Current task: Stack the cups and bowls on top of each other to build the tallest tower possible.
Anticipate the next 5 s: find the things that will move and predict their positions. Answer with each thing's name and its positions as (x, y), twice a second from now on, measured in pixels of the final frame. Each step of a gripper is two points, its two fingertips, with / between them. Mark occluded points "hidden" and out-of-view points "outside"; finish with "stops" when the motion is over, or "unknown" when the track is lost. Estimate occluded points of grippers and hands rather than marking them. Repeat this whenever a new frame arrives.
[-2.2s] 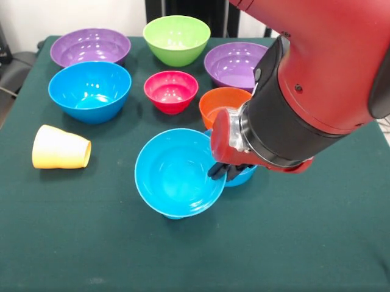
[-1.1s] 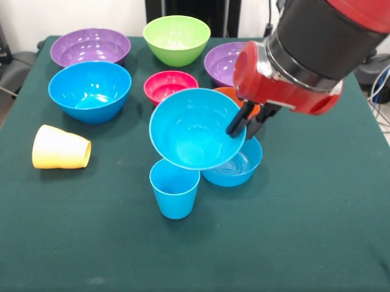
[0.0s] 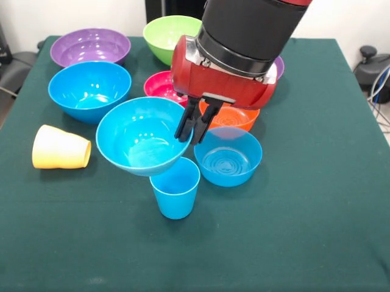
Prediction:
light blue bowl: (145, 136) (149, 132) (155, 131) (160, 134) (159, 139) (158, 148) (160, 160) (162, 171) (166, 171) (173, 170) (182, 163)
gripper: (192, 142)/(192, 142) (191, 139)/(191, 139) (200, 135)/(200, 135) (203, 138)/(203, 138) (204, 142)/(204, 142) (202, 150)/(202, 150) (205, 163)/(205, 163) (209, 172)/(209, 172) (212, 172)/(212, 172) (217, 170)/(217, 170) (230, 165)/(230, 165)

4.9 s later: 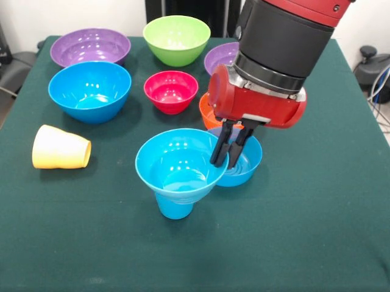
light blue bowl: (182, 165) (181, 158) (170, 155) (163, 154) (161, 157) (161, 157) (160, 155) (163, 155) (172, 159) (182, 163) (182, 164)
gripper: (227, 166)/(227, 166) (224, 160)/(224, 160) (210, 156)/(210, 156) (204, 158)/(204, 158) (202, 162)/(202, 162) (201, 161)/(201, 161) (200, 158)/(200, 158) (203, 159)/(203, 159) (213, 163)/(213, 163) (221, 167)/(221, 167) (220, 167)/(220, 167)

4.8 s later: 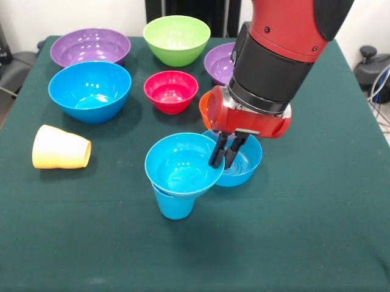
light blue bowl: (185, 165) (179, 164) (173, 160) (169, 153) (168, 150) (169, 150) (169, 152) (168, 154) (165, 155) (163, 160) (164, 165)
blue cup: (175, 187) (175, 187) (175, 187) (173, 182) (172, 179) (173, 180) (174, 181) (173, 182) (172, 183) (171, 185) (172, 187)
gripper: (223, 167)/(223, 167) (218, 167)/(218, 167) (210, 163)/(210, 163) (205, 157)/(205, 157) (203, 153)/(203, 153) (204, 153)/(204, 153) (205, 157)/(205, 157) (205, 157)/(205, 157) (201, 159)/(201, 159) (199, 163)/(199, 163) (201, 168)/(201, 168)

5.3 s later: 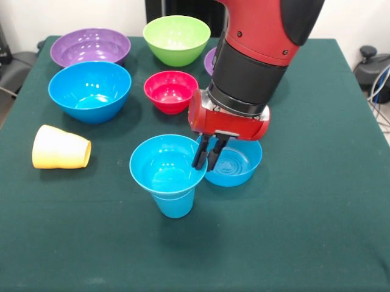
light blue bowl: (169, 166) (171, 167) (172, 165) (174, 162) stops
gripper: (206, 170)/(206, 170) (208, 170)/(208, 170) (211, 170)/(206, 170) (221, 172)/(195, 168) (222, 175)/(196, 171) (228, 172)/(201, 167) (245, 162)/(217, 157) (263, 143)/(235, 137) (298, 129)/(269, 122) (293, 111)/(266, 103) (285, 114)/(259, 106)

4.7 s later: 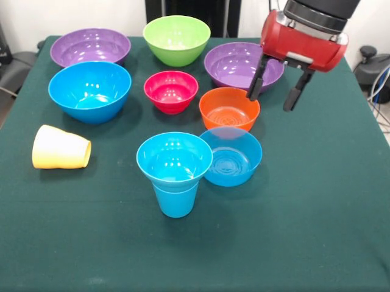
gripper: (287, 109)/(260, 101) (287, 123)/(262, 117) (296, 137)/(272, 132) (290, 146)/(268, 141) (276, 148)/(254, 143) (274, 147)/(253, 143) (274, 151)/(252, 147) (264, 158)/(243, 154) (257, 160)/(236, 156) (257, 160)/(236, 156) (254, 159)/(243, 157)

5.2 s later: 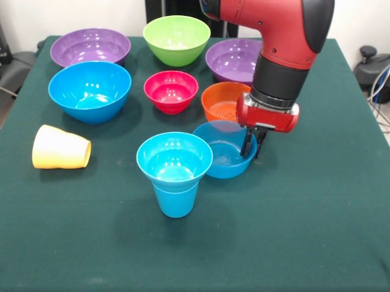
translucent blue bowl: (224, 149) (238, 150) (249, 151) (262, 150) (282, 139) (301, 137) (317, 153) (310, 143) (313, 123) (302, 95) (241, 65)
gripper: (252, 158)/(252, 158) (264, 157)/(264, 157) (275, 160)/(275, 160) (288, 159)/(288, 159) (310, 148)/(310, 148) (333, 151)/(333, 151) (355, 168)/(355, 168) (350, 165)/(350, 165) (359, 145)/(359, 145) (363, 111)/(363, 111) (295, 93)/(295, 93)

